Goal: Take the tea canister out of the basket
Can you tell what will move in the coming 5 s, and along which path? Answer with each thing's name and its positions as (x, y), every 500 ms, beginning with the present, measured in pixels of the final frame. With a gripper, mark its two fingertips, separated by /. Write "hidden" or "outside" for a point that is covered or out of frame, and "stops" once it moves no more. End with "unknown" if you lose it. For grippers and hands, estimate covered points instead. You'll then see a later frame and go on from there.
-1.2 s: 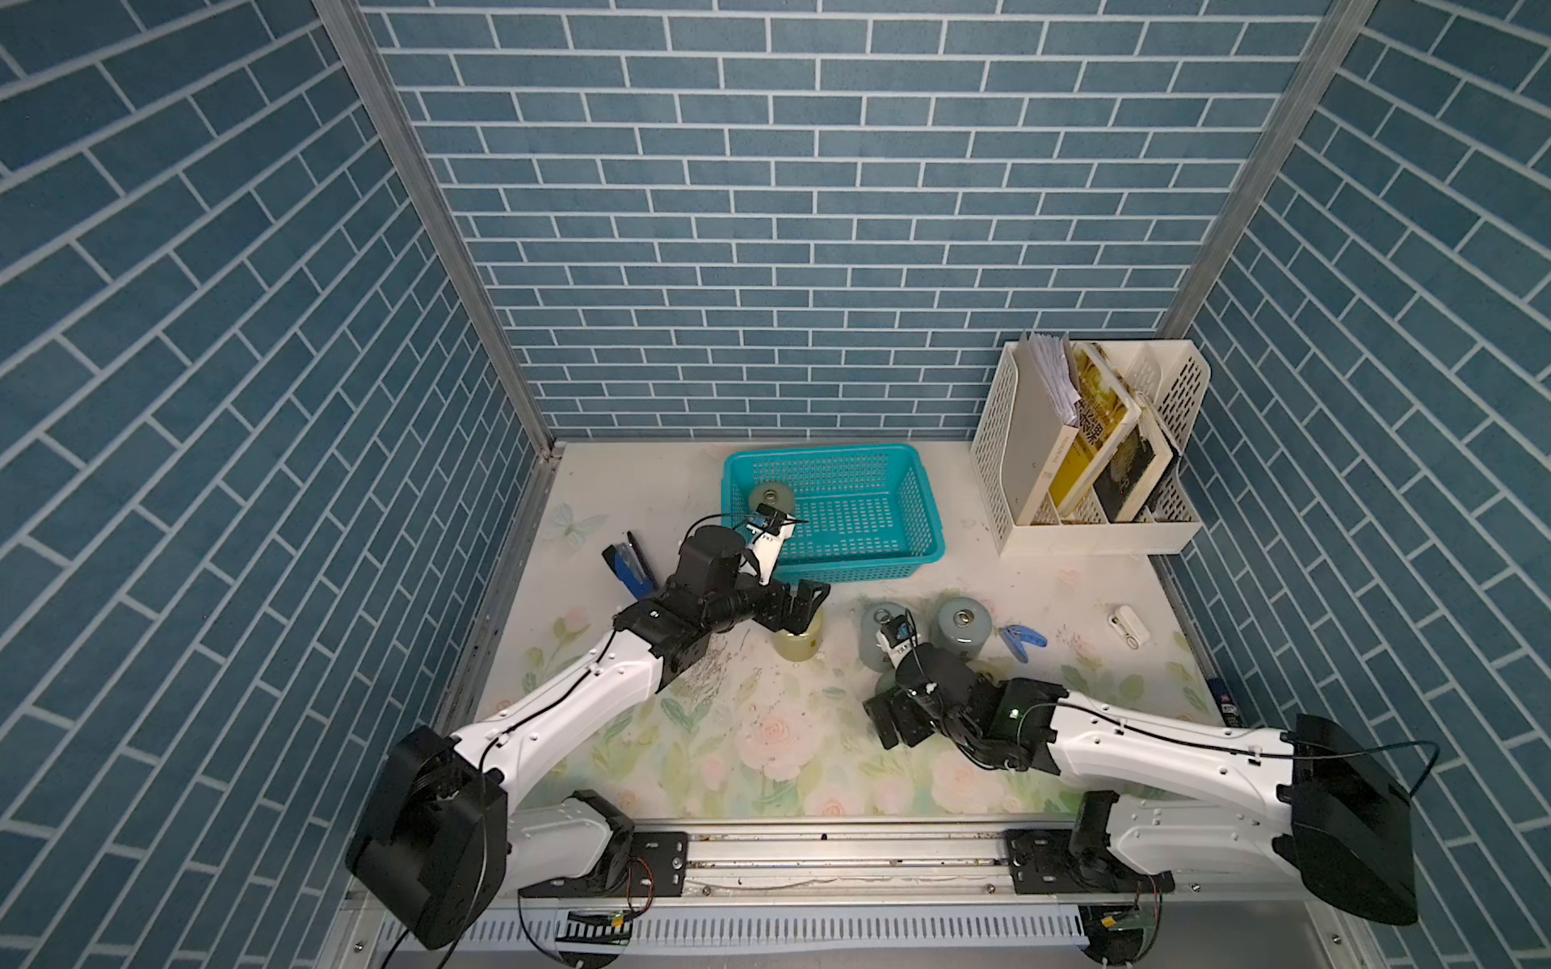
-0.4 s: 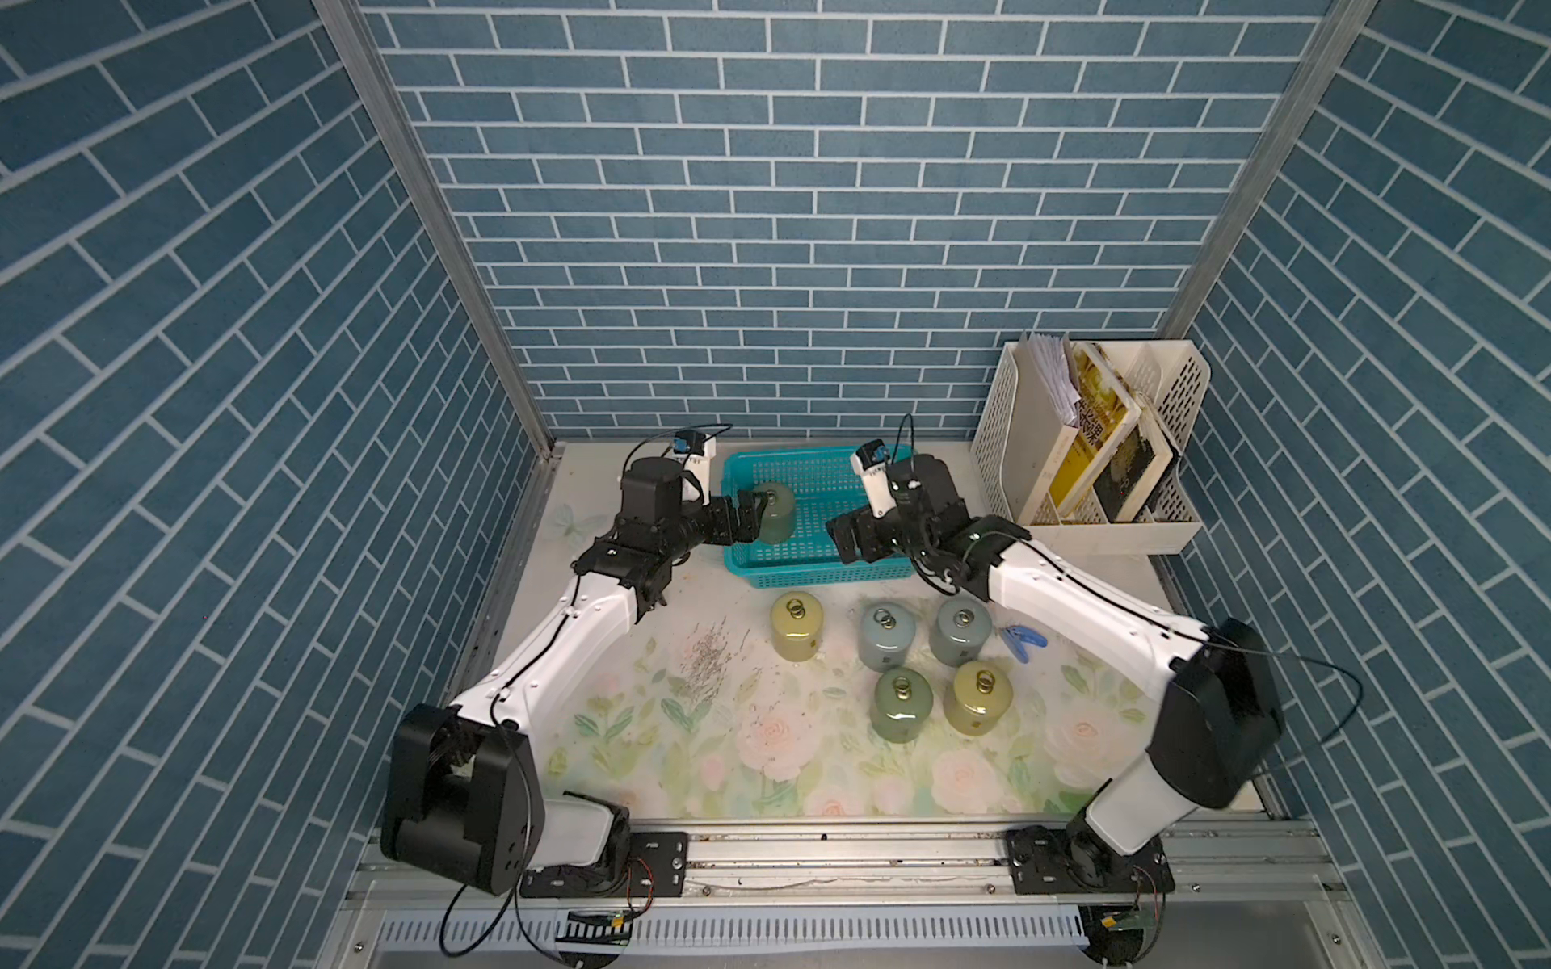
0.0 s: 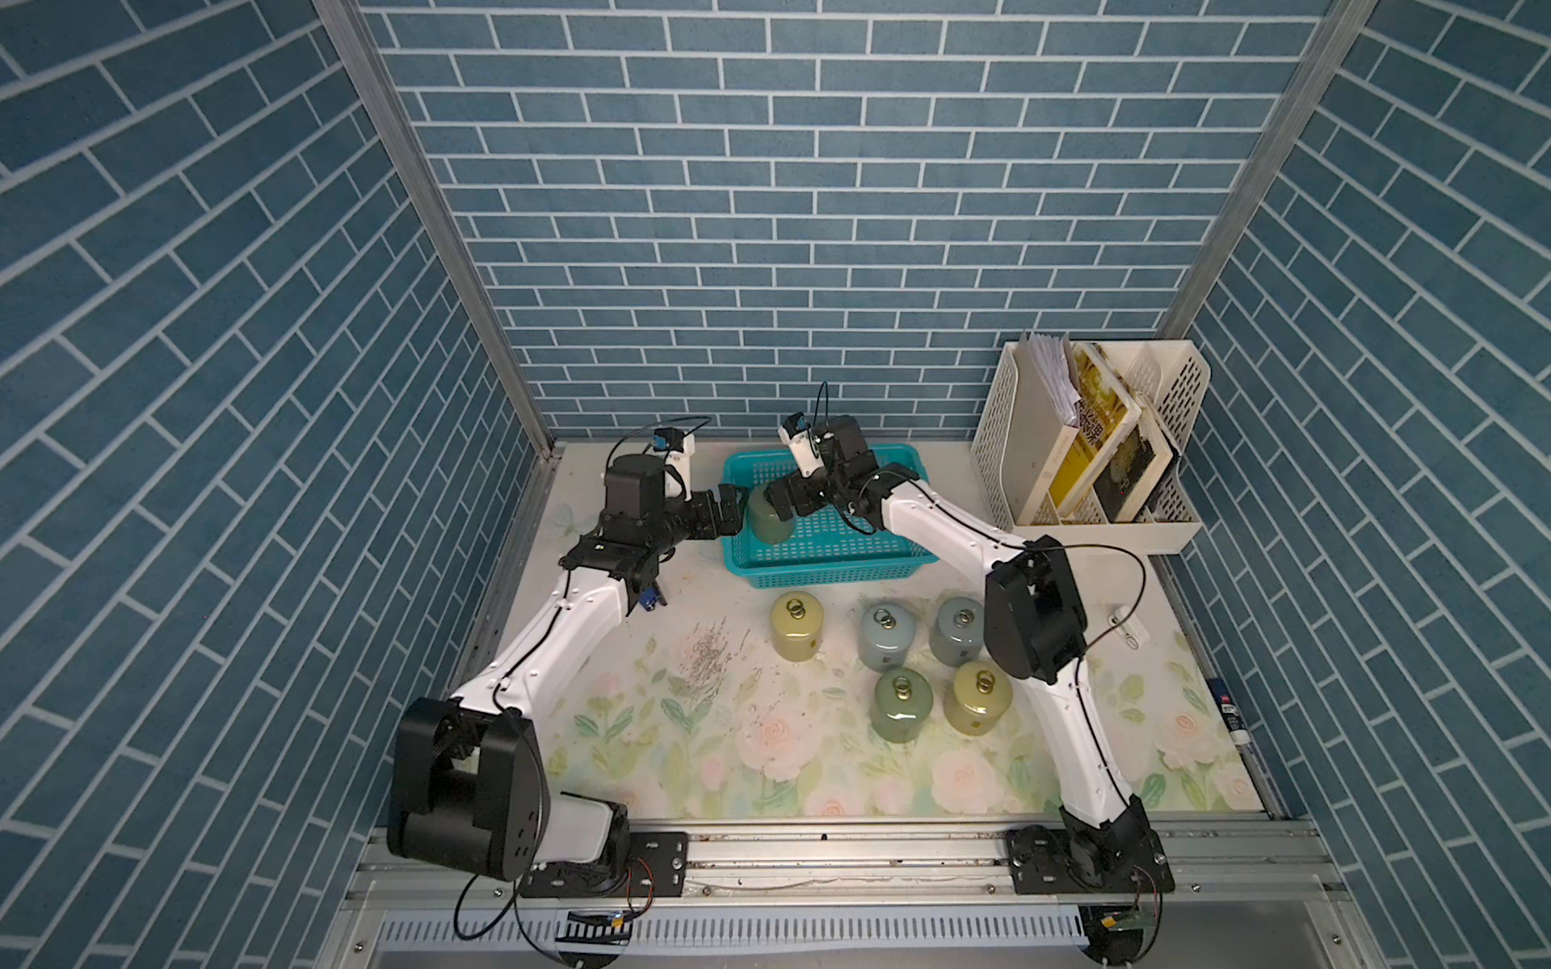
green tea canister: (773, 511) (773, 511) (773, 511) (773, 511) (802, 514) (826, 531) (824, 676) (819, 685) stops
robot's left gripper: (693, 494)/(747, 493) (694, 500)/(748, 498) (695, 507)/(748, 505) (695, 515)/(748, 513) (731, 518)/(781, 525) (734, 516)/(785, 534) (730, 560)/(780, 577) (726, 564)/(778, 578) (723, 565)/(775, 577) (698, 550)/(756, 554) (621, 509)/(684, 496)
robot's right gripper: (764, 496)/(808, 472) (747, 501)/(788, 478) (743, 511)/(781, 488) (747, 510)/(782, 490) (775, 510)/(813, 489) (800, 541)/(837, 505) (803, 693)/(832, 643) (794, 701)/(825, 655) (783, 705)/(815, 659) (778, 673)/(821, 623) (985, 509)/(1057, 509)

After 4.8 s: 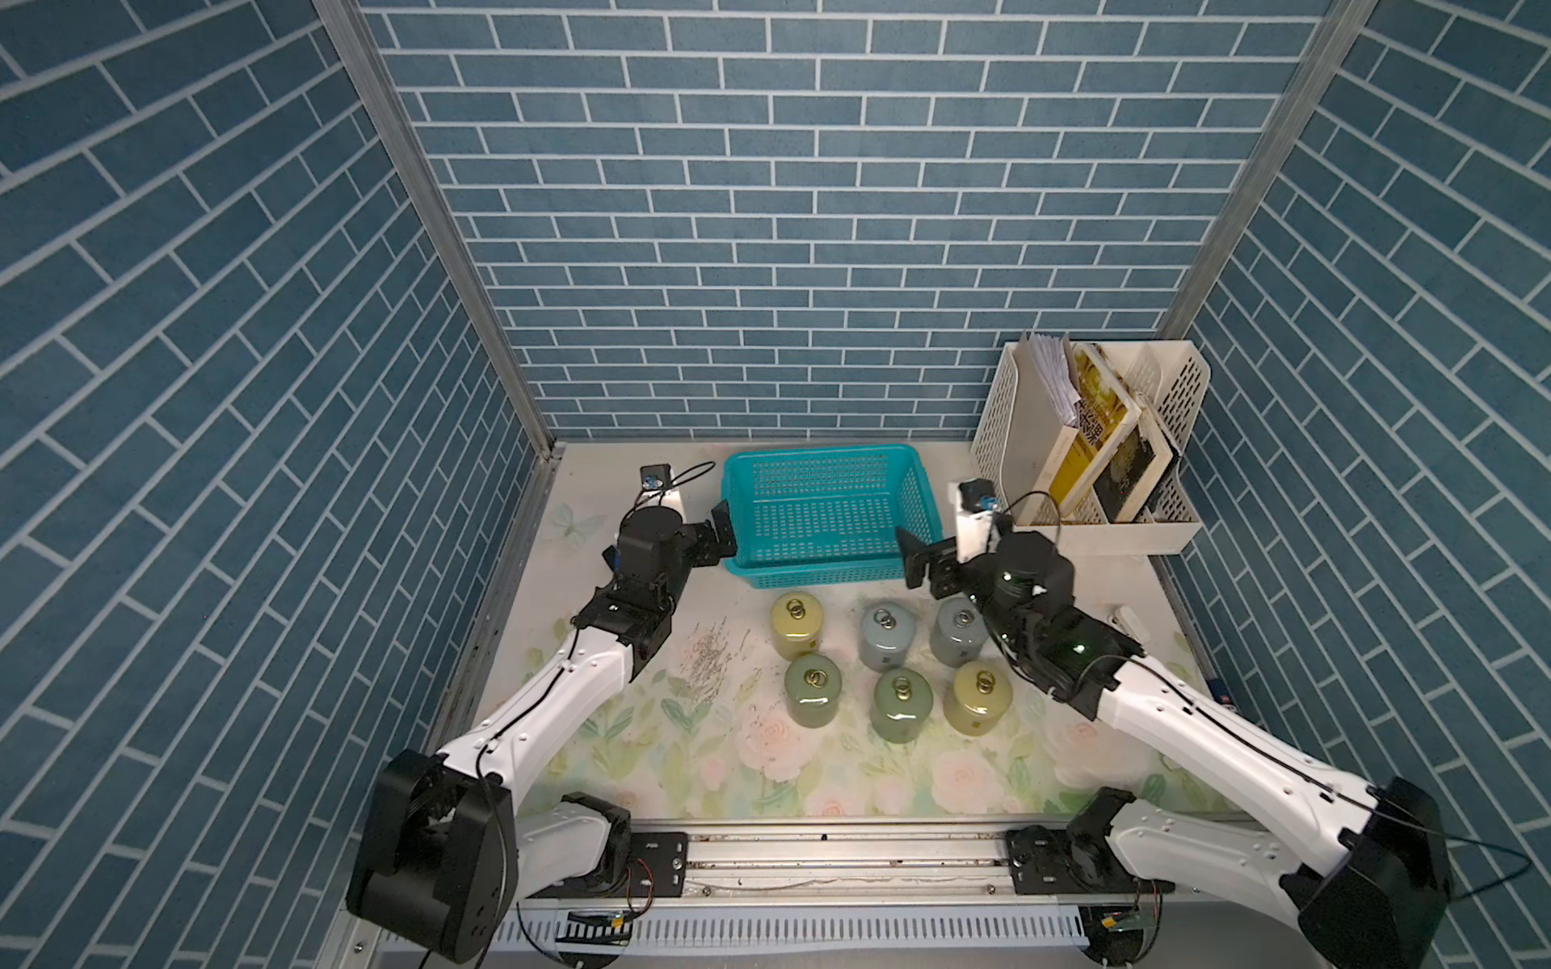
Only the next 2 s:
robot's left gripper: (662, 510)/(724, 504) (586, 535)/(649, 519) (581, 547)/(644, 535) (591, 568)/(652, 558) (592, 572)/(655, 563)
robot's right gripper: (898, 530)/(962, 511) (1060, 557)/(1128, 575) (1043, 569)/(1107, 583) stops

